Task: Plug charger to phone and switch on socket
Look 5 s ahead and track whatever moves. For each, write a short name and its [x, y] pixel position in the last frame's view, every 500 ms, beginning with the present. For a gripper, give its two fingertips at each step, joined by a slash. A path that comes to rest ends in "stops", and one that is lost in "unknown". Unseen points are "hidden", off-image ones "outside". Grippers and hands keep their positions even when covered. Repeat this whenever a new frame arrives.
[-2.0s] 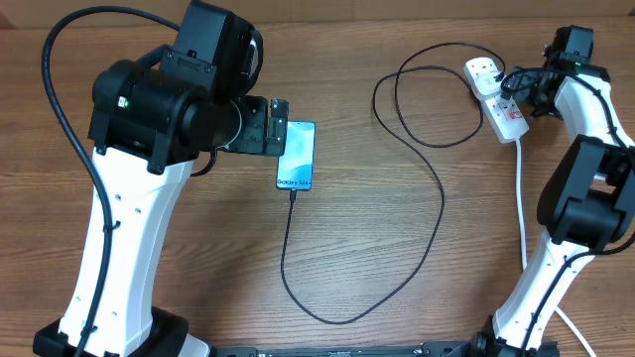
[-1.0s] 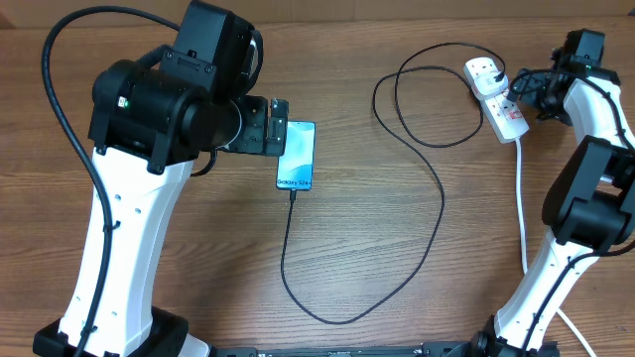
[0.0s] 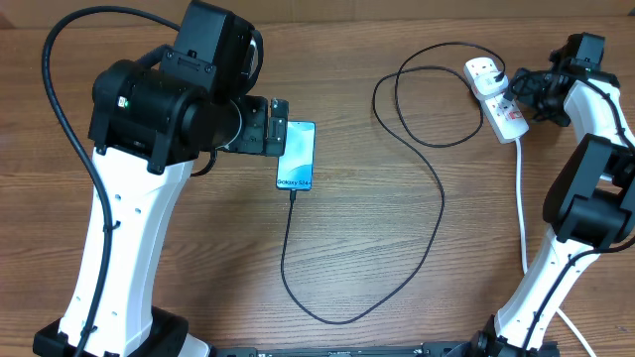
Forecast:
robot's right gripper: [509, 92]/[547, 109] [508, 92]/[547, 111] [508, 93]/[546, 111] [508, 93]/[546, 111] [508, 94]/[546, 112] [506, 96]/[544, 114] [517, 95]/[556, 119] [525, 99]/[569, 131] [468, 133]/[520, 149] [475, 186]/[536, 191] [467, 219]/[523, 236]

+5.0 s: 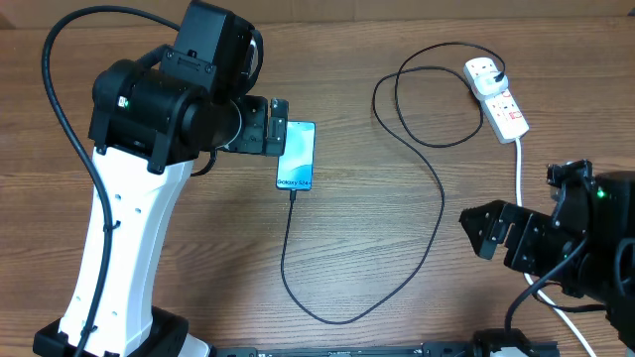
robot's right gripper: [467, 219]/[523, 236] [467, 218]/[523, 235] [463, 223]/[519, 232] [464, 231]/[520, 227] [454, 220]/[508, 209] [447, 207]/[501, 192] [445, 201]/[498, 187] [444, 201]/[497, 189] [445, 203]/[498, 195] [455, 201]/[510, 196] [455, 200]/[511, 196]

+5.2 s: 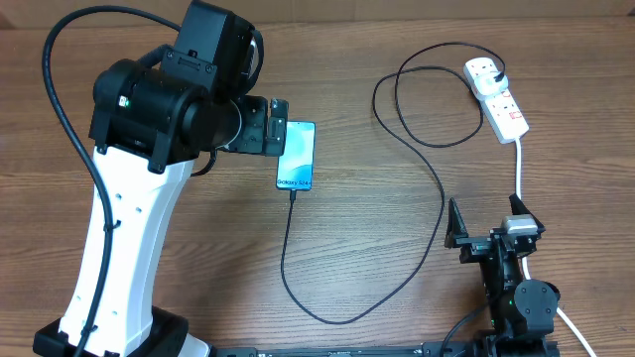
robot's left gripper: [212, 126]/[277, 131] [212, 126]/[277, 131] [212, 126]/[277, 131] [212, 126]/[277, 131] [212, 127]/[277, 131] [208, 133]/[275, 131] [192, 143]/[262, 141] [178, 168]/[242, 161] [170, 209]/[228, 199] [185, 216]/[239, 213] [197, 214]/[248, 215]

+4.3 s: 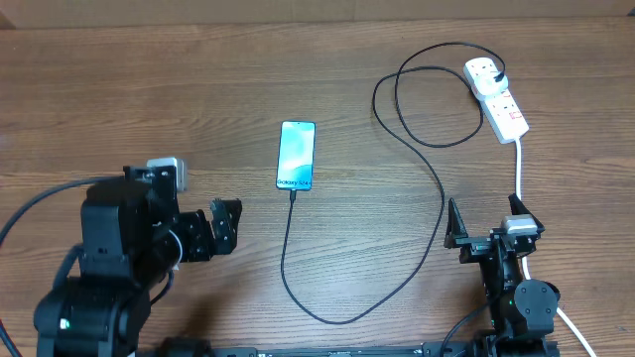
robot's left gripper: [178, 212]/[234, 207] [191, 215]/[244, 214] [201, 211]/[251, 215] [205, 206]/[254, 211] [205, 200]/[254, 207] [201, 196]/[252, 209] [202, 196]/[253, 212] [200, 195]/[251, 210] [193, 191]/[246, 205] [192, 196]/[244, 208] [171, 198]/[223, 199]

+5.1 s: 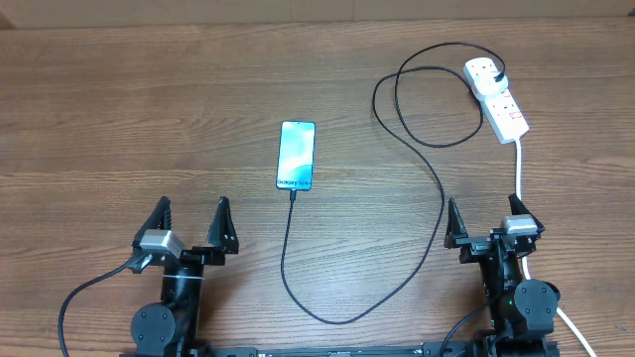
robot's left gripper: [168, 199]/[220, 198] [169, 213]/[219, 206] stops

